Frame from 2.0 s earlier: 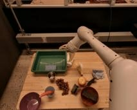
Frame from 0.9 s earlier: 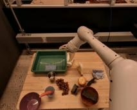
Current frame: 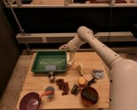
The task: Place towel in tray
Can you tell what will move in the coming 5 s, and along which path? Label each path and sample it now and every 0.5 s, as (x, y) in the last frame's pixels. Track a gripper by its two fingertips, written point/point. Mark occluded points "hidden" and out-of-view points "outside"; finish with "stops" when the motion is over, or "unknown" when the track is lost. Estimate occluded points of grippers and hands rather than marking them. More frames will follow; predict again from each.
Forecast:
small blue-gray towel: (98, 74) (98, 74) (98, 74) (98, 74) (98, 74) (98, 74) (98, 74) (98, 74) (98, 74) (98, 72) (99, 63)
robot's right gripper: (68, 61)/(60, 49) (73, 61)/(65, 50) (87, 63)/(79, 52) (101, 71)/(93, 59) (106, 77)/(99, 65) (97, 74)/(93, 62) (97, 76)/(93, 64) (99, 77)/(95, 65) (97, 80)/(93, 70) (95, 75)/(94, 71) (97, 66)/(96, 65)

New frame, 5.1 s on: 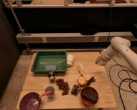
small blue-gray towel: (100, 61) (90, 49) (84, 46) (77, 44) (73, 43) (72, 43) (68, 46) (61, 50) (53, 53) (52, 57) (54, 59)
robot's right gripper: (96, 63)/(96, 63) (86, 50)/(86, 49) (72, 45)/(72, 44) (70, 45)/(70, 44) (71, 45)/(70, 44) (71, 45)/(70, 44) (66, 48)/(66, 48) (58, 51)/(57, 50) (51, 54)/(51, 53) (50, 60)/(50, 59) (54, 64)/(49, 57)

